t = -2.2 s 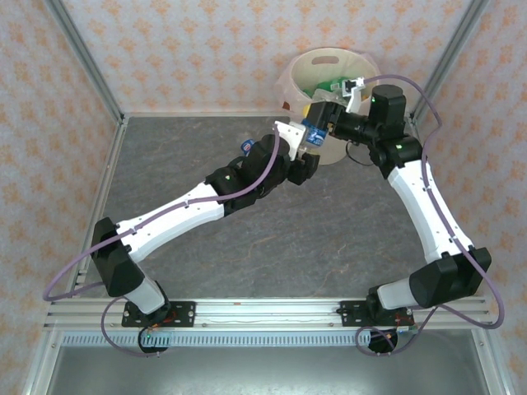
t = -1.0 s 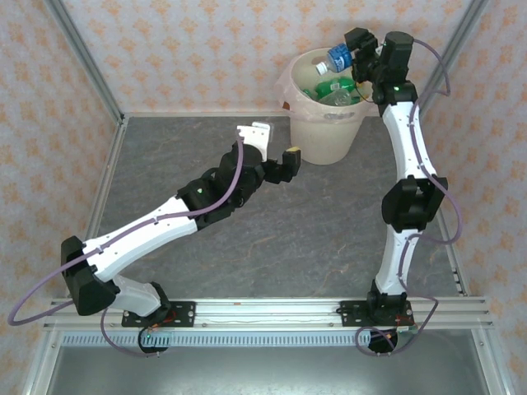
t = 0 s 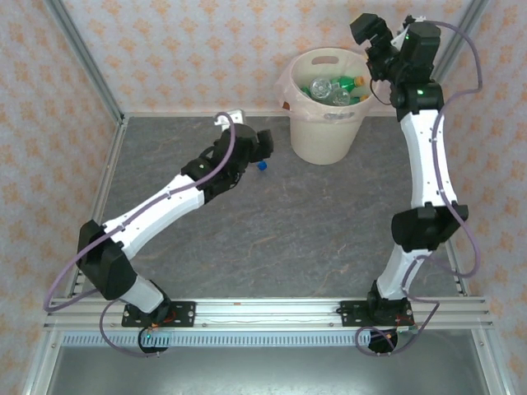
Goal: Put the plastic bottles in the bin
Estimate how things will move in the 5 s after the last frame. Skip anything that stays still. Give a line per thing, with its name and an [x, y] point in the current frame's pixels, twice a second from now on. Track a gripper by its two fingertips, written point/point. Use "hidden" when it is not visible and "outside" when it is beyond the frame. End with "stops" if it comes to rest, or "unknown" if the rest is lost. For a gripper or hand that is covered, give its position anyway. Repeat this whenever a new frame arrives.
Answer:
clear Pepsi bottle with blue cap: [249, 148] hidden hidden hidden hidden hidden [264, 120] [279, 111] [285, 110] [289, 111] [294, 112]
robot's left gripper: [235, 140]/[264, 134] [236, 165]/[255, 156] [249, 172]/[264, 164] [254, 170]/[267, 162] [254, 166]/[262, 162] [252, 166]/[258, 163] [262, 144]/[268, 142] [276, 135]/[284, 136] [280, 135]/[287, 137] [283, 136]/[290, 138] [285, 138]/[293, 141]
robot's right gripper: [353, 25]/[366, 51] [353, 54]/[370, 75] [350, 54]/[369, 72] [349, 56]/[368, 73] [347, 58]/[367, 74] [344, 61]/[364, 77] [332, 66]/[352, 80] [304, 77]/[321, 84] [285, 96]/[302, 101] [288, 96]/[305, 102] [286, 100]/[298, 104]

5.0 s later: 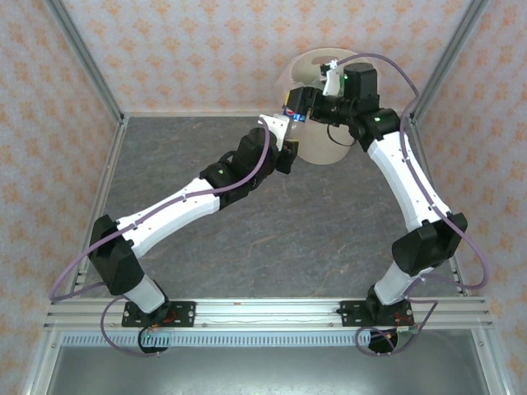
clear Pepsi bottle with blue cap: [294, 112] [311, 86] [332, 65] [350, 59] hidden hidden hidden hidden [333, 70] [331, 73] [332, 75]
robot's left gripper: [285, 138]/[293, 141] [268, 129]/[301, 138] [245, 130]/[278, 132] [231, 125]/[263, 123] [234, 114]/[264, 113] [226, 110]/[256, 108] [225, 117]/[253, 113] [219, 116]/[247, 111] [212, 120]/[240, 114] [212, 120]/[240, 114] [207, 119]/[236, 112]
robot's right gripper: [286, 100]/[298, 104] [299, 74]/[313, 79] [334, 44]/[351, 51] [357, 40]/[376, 46] [361, 43]/[380, 45] [341, 48]/[373, 48] [328, 48]/[360, 49] [338, 35]/[364, 43] [325, 43]/[344, 52] [308, 56]/[326, 63] [316, 45]/[338, 52]

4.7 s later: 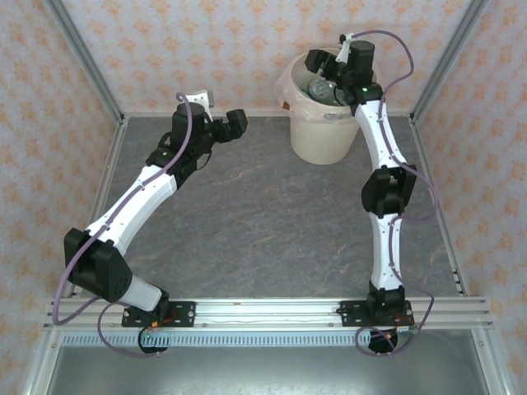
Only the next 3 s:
robot's left gripper: [212, 120]/[240, 114] [197, 118]/[227, 109] [161, 156]/[192, 145] [137, 194]/[166, 182] [133, 192]/[160, 180] [145, 193]/[173, 184] [146, 186]/[175, 179]
robot's right gripper: [308, 57]/[327, 63] [322, 45]/[348, 55] [339, 115]/[366, 125] [355, 185]/[382, 195] [360, 181]/[387, 191] [359, 184]/[387, 192] [358, 179]/[386, 186]

